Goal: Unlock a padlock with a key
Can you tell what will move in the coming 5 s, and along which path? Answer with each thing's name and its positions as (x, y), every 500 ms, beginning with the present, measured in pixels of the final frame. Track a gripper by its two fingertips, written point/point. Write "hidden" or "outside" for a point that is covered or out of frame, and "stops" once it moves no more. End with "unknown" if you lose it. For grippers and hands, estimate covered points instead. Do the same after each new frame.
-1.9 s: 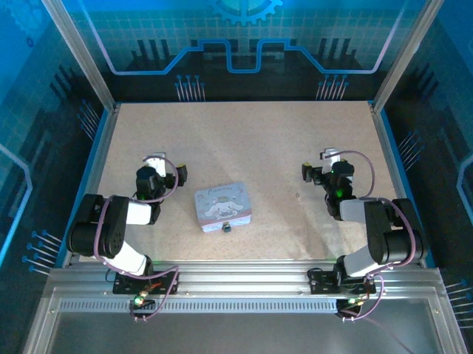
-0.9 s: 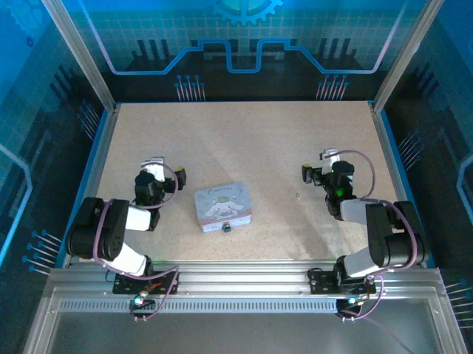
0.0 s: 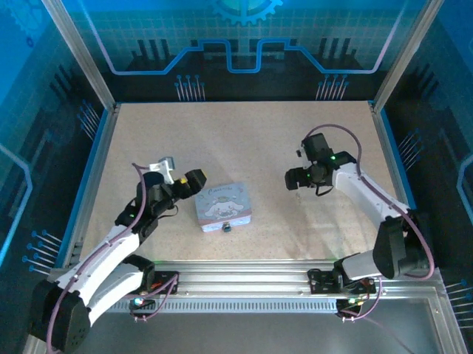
small silver key: (298, 196) (298, 197) (298, 198) (299, 199) (299, 199) (295, 194) (275, 186) (253, 180) (237, 176) (234, 177) (234, 176)
robot's left gripper: (181, 178)/(201, 171) (192, 185)/(211, 179) (191, 185)/(210, 178) (191, 185)/(210, 178) (191, 185)/(210, 178) (193, 184)/(211, 178) (213, 182)/(222, 168) (232, 183)/(227, 162) (237, 179)/(230, 163) (234, 177)/(229, 167) (232, 174)/(230, 170)
robot's right gripper: (293, 181)/(317, 179) (293, 194)/(307, 191) (295, 196)/(304, 193) (297, 197)/(302, 195) (300, 195)/(300, 195) (298, 191)/(298, 191) (279, 173)/(279, 173) (256, 169)/(256, 169) (242, 171)/(242, 171) (239, 174)/(239, 174) (239, 174)/(240, 174)

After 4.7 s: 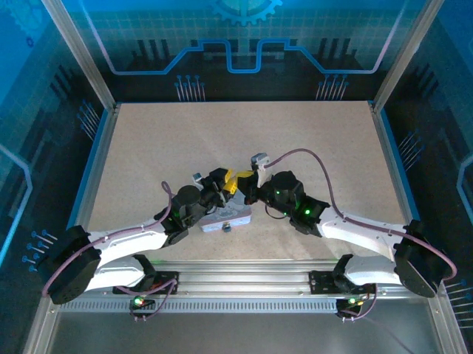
light blue cartoon tin box: (222, 206) (222, 206) (222, 206) (222, 206) (222, 206) (222, 206) (222, 206) (222, 206) (224, 205) (228, 201) (232, 197)
small blue padlock: (226, 228) (226, 228) (226, 228) (226, 228) (226, 228) (226, 228) (226, 228) (226, 228) (227, 226) (228, 222) (229, 218)
small silver key: (234, 176) (234, 176) (234, 172) (236, 166) (243, 176) (245, 182) (246, 184) (245, 186) (245, 189) (250, 191) (255, 192)
robot's left gripper: (233, 176)/(230, 168) (232, 174)/(231, 171) (231, 172)/(231, 171) (231, 157)/(231, 156) (241, 168)/(242, 168) (245, 174)/(246, 174) (247, 174)/(247, 174) (245, 175)/(248, 176) (211, 174)/(231, 177) (205, 188)/(228, 189) (213, 183)/(235, 185)
robot's right gripper: (239, 173)/(239, 173) (240, 174)/(240, 174) (241, 174)/(241, 174) (254, 172)/(263, 167) (261, 180)/(265, 175) (247, 188)/(248, 183) (243, 188)/(244, 185) (243, 187)/(243, 187) (250, 189)/(250, 189) (256, 189)/(256, 189) (260, 191)/(260, 191)

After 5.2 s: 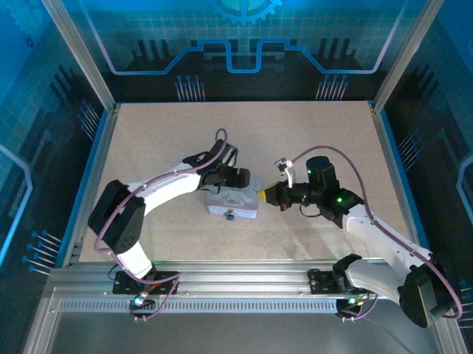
light blue cartoon tin box: (234, 195) (235, 192) (236, 189) (236, 188) (236, 188) (237, 187) (238, 187) (238, 187) (238, 188) (239, 188) (243, 187)
small blue padlock: (230, 216) (230, 212) (230, 208) (230, 207) (230, 207) (230, 206) (230, 205) (230, 204) (230, 204) (232, 204) (237, 203)
small silver key: (257, 193) (253, 190) (249, 187) (248, 186) (247, 186) (247, 186) (247, 186) (247, 187) (247, 188) (249, 190) (255, 199)
robot's left gripper: (222, 175)/(244, 178) (226, 160)/(249, 167) (203, 183)/(226, 190) (213, 196)/(233, 203) (218, 202)/(236, 209) (220, 201)/(236, 207) (225, 202)/(236, 207) (229, 204)/(239, 207) (230, 204)/(237, 207) (232, 204)/(238, 205) (236, 205)/(240, 204)
robot's right gripper: (261, 192)/(261, 191) (263, 195)/(263, 195) (255, 190)/(255, 190) (250, 186)/(250, 186) (250, 186)/(250, 186) (250, 186)/(250, 186) (250, 186)/(250, 186) (250, 186)/(250, 186) (250, 186)/(250, 186) (252, 187)/(252, 187) (260, 198)/(260, 198)

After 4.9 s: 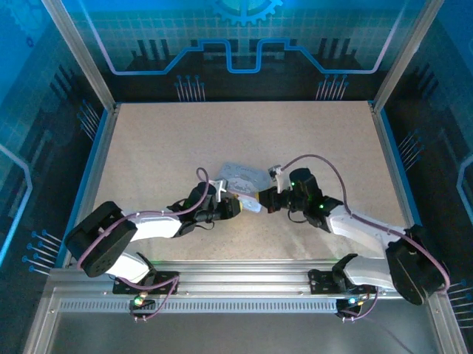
small silver key: (254, 195) (256, 211) (253, 211) (250, 210) (249, 210) (249, 208) stops
robot's right gripper: (258, 193)/(259, 193) (260, 211)/(260, 211) (255, 213)/(255, 213) (252, 213)/(253, 212) (254, 211)/(254, 211) (253, 209)/(253, 209) stops

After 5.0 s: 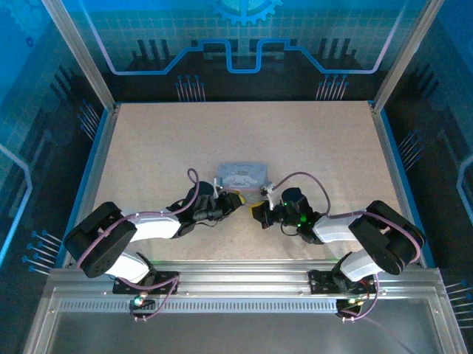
light blue cartoon tin box: (242, 183) (242, 183) (242, 182) (242, 182) (239, 180) (238, 179) (239, 181) (240, 183) (238, 185) (235, 186) (233, 186)
small blue padlock: (242, 198) (242, 198) (242, 198) (241, 197) (240, 195) (239, 195) (239, 199) (239, 206) (236, 209) (233, 209) (231, 209)
small silver key: (248, 205) (248, 204) (248, 203) (247, 202) (245, 199) (243, 198) (243, 203) (243, 209) (241, 212) (238, 211) (236, 211)
robot's left gripper: (240, 201)/(243, 199) (240, 201)/(243, 199) (241, 201)/(243, 199) (241, 201)/(243, 199) (239, 197)/(241, 195) (237, 197)/(240, 195) (240, 201)/(243, 198) (233, 208)/(242, 200) (224, 208)/(232, 200) (223, 212)/(230, 203) (227, 211)/(231, 205)
robot's right gripper: (251, 206)/(252, 206) (251, 206)/(252, 206) (252, 205)/(252, 205) (251, 204)/(251, 203) (247, 199)/(247, 199) (244, 198)/(244, 198) (247, 203)/(247, 203) (247, 208)/(247, 208) (243, 212)/(243, 212) (240, 211)/(240, 211) (237, 211)/(237, 211)

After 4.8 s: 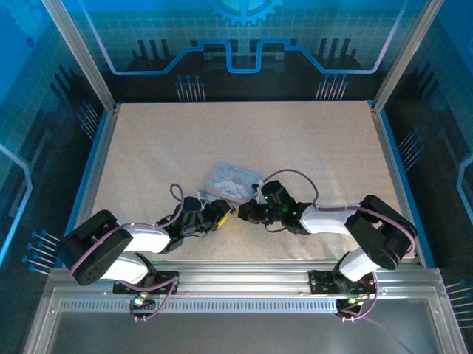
robot's right gripper: (238, 211)/(238, 211) (237, 212)/(237, 212) (237, 211)/(237, 212) (235, 210)/(240, 213) (240, 201)/(253, 200) (245, 211)/(259, 192) (237, 222)/(247, 199) (231, 222)/(238, 204) (227, 215)/(231, 208) (229, 211)/(231, 208) (230, 209)/(230, 209)

